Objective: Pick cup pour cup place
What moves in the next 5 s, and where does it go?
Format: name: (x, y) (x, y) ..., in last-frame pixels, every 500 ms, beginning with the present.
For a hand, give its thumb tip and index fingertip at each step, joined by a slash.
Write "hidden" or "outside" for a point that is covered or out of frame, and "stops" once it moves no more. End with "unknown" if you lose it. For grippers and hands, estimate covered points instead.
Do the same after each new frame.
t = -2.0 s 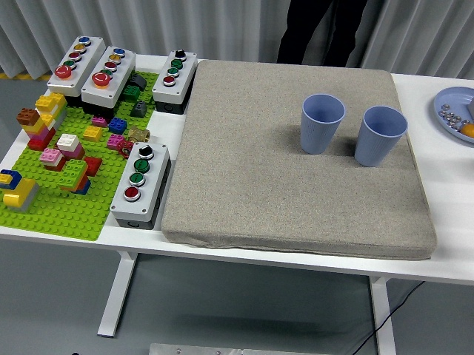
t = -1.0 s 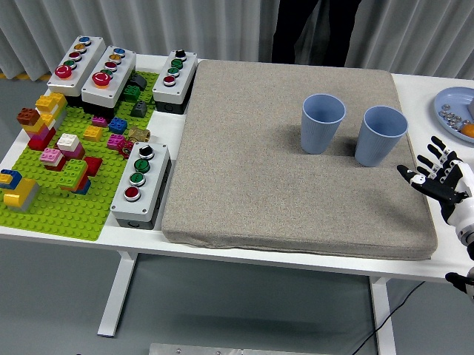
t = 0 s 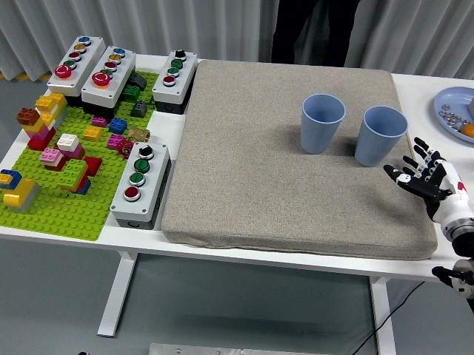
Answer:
right robot hand: (386, 167)/(416, 139) (382, 163)/(411, 135) (383, 158)/(413, 132) (378, 152)/(408, 128) (376, 152)/(406, 130) (374, 152)/(404, 131) (372, 150)/(404, 130) (371, 149)/(403, 129) (371, 147)/(403, 128) stops

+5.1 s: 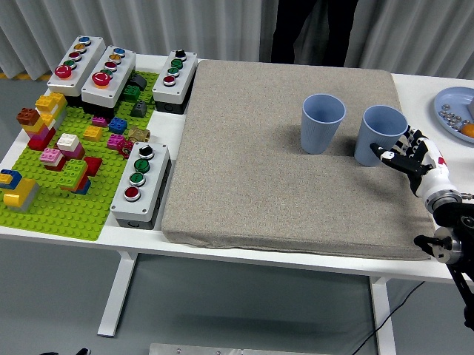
blue plastic cup: (380, 135) (379, 135) (379, 135) (378, 135) (378, 135) (379, 132) (388, 117) (372, 112) (373, 100) (368, 92) (364, 89)
right robot hand: (372, 145)/(404, 126) (369, 145)/(401, 126) (367, 145)/(400, 126) (367, 144)/(399, 126) (366, 144)/(398, 125) (368, 141)/(400, 121) (377, 130)/(410, 105) (363, 129)/(391, 94) (365, 119)/(390, 81) (360, 114)/(382, 72) (356, 112)/(375, 68)

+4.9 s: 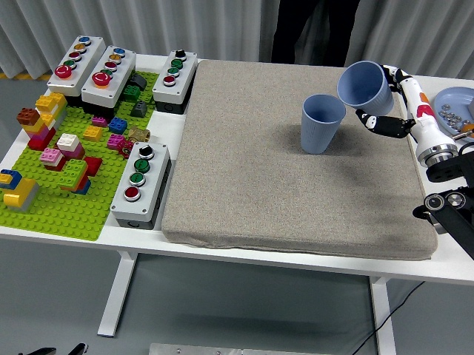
blue plastic cup: (366, 89) (355, 89) (357, 87) (358, 79) (357, 79) (359, 81) (359, 82) (359, 82) stops
right robot hand: (358, 112)/(378, 68) (350, 114)/(364, 67) (350, 112)/(363, 65) (353, 106)/(361, 57) (353, 106)/(359, 56) (355, 106)/(359, 57) (356, 107)/(359, 59) (356, 107)/(358, 59) (357, 107)/(358, 60) (355, 107)/(354, 59) (356, 106)/(352, 59)

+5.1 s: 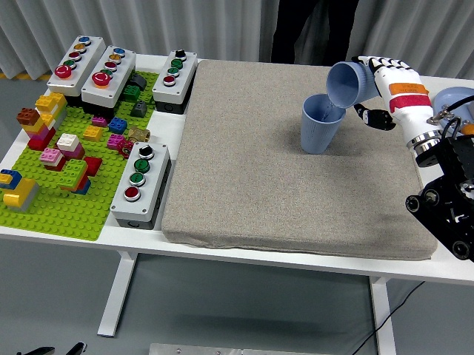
blue plastic cup: (355, 84) (357, 86) (359, 83) (359, 81) (357, 83) (358, 82) (356, 82) (354, 83) (352, 82) (360, 80) (372, 83)
right robot hand: (356, 106)/(352, 59) (359, 108)/(353, 62) (361, 105)/(355, 59) (362, 103)/(355, 57) (360, 105)/(352, 58) (361, 103)/(353, 57) (360, 103)/(351, 56) (358, 104)/(349, 58) (353, 105)/(349, 58) (353, 100)/(368, 60) (362, 96)/(392, 71)

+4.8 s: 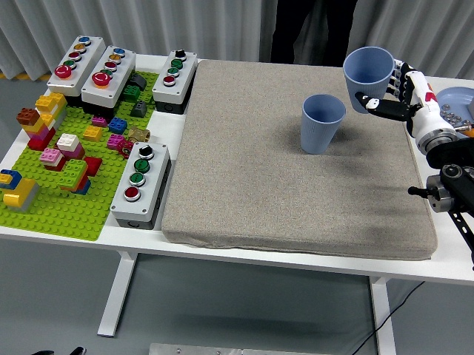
blue plastic cup: (368, 78) (378, 89) (381, 114) (375, 124) (378, 128) (381, 126) (381, 130) stops
right robot hand: (358, 95)/(387, 63) (369, 98)/(401, 83) (371, 122)/(403, 105) (364, 133)/(396, 115) (367, 138)/(398, 118) (370, 136)/(401, 116) (370, 140)/(400, 120) (367, 144)/(398, 123) (367, 147)/(400, 126) (376, 151)/(404, 124) (389, 145)/(415, 113)

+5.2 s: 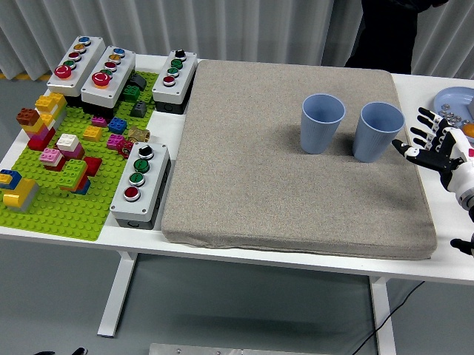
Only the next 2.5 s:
right robot hand: (394, 142)/(420, 109) (437, 70)/(471, 52) (451, 71)/(468, 47) (459, 70)/(473, 46) stops

